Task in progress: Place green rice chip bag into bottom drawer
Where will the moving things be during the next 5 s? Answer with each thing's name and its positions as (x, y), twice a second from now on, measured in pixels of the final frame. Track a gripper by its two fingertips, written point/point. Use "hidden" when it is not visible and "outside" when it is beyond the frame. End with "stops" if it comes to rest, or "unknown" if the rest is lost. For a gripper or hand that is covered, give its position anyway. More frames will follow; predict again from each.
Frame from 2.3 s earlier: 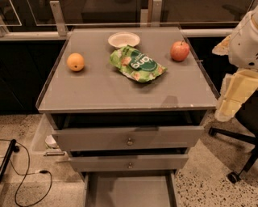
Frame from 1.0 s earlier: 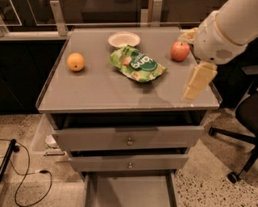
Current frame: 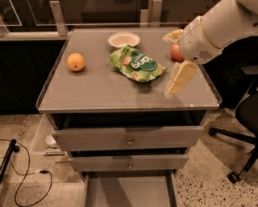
green rice chip bag: (137, 64) (137, 64) (137, 64) (137, 64) (137, 64) (136, 63) (135, 63) (134, 63) (135, 65) (136, 67) (137, 70)
robot gripper with tan fingers: (168, 96)/(163, 39) (152, 92)/(151, 40) (142, 90)/(143, 44) (136, 88)/(139, 48) (132, 87)/(137, 49) (130, 86)/(136, 49) (129, 82)/(135, 50) (129, 73)/(133, 53) (130, 71)/(134, 56) (133, 72)/(136, 58) (135, 74)/(138, 60)

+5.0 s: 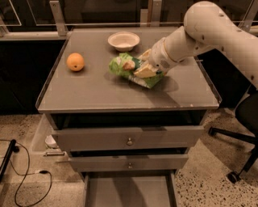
green rice chip bag: (137, 70) (147, 76) (158, 88) (166, 117) (167, 151) (164, 151) (160, 158) (158, 168) (161, 173) (164, 175) (163, 177)
robot gripper with tan fingers: (135, 74)/(138, 60) (145, 78)/(148, 63) (158, 90)/(160, 74) (165, 121)/(166, 103) (168, 155)/(168, 137) (164, 155)/(164, 137) (160, 162)/(162, 147) (159, 172)/(161, 158) (162, 175)/(164, 164) (164, 177)/(167, 166) (164, 180)/(167, 168)

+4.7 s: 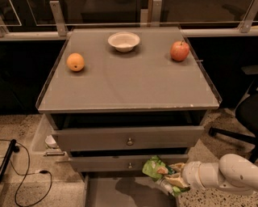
green rice chip bag: (165, 175) (164, 176) (165, 174) (159, 179) (154, 185) (149, 190) (144, 193) (143, 194) (143, 195) (143, 198) (143, 200)
robot gripper with tan fingers: (165, 177)/(168, 167) (165, 179)/(167, 167) (166, 179)/(167, 167) (161, 184)/(162, 172) (156, 189)/(156, 178) (150, 194)/(151, 183) (145, 197)/(144, 186) (145, 198)/(144, 188) (145, 199)/(144, 189) (145, 201)/(144, 190) (148, 205)/(145, 186)

